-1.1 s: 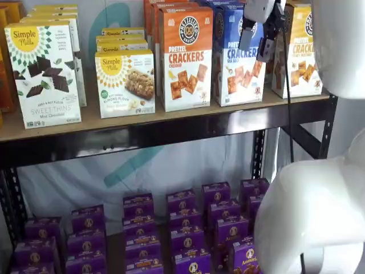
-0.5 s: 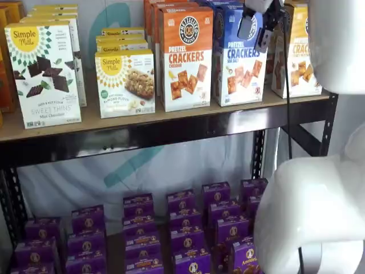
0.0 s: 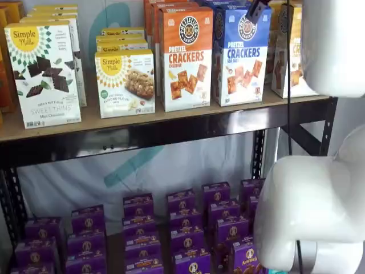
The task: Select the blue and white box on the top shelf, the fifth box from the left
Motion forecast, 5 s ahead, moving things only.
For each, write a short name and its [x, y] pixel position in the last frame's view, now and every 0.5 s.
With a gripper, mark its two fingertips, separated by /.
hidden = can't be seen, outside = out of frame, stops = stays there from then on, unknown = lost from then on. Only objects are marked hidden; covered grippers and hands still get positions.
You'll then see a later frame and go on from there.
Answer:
robot gripper: [239, 2]/[252, 21] [235, 0]/[247, 14] [235, 2]/[245, 17] [234, 4]/[244, 20] [234, 6]/[244, 23] [235, 8]/[245, 24] [236, 11]/[246, 26] [239, 17]/[248, 29] [241, 23]/[249, 32] [241, 27]/[248, 34] [241, 27]/[248, 34]

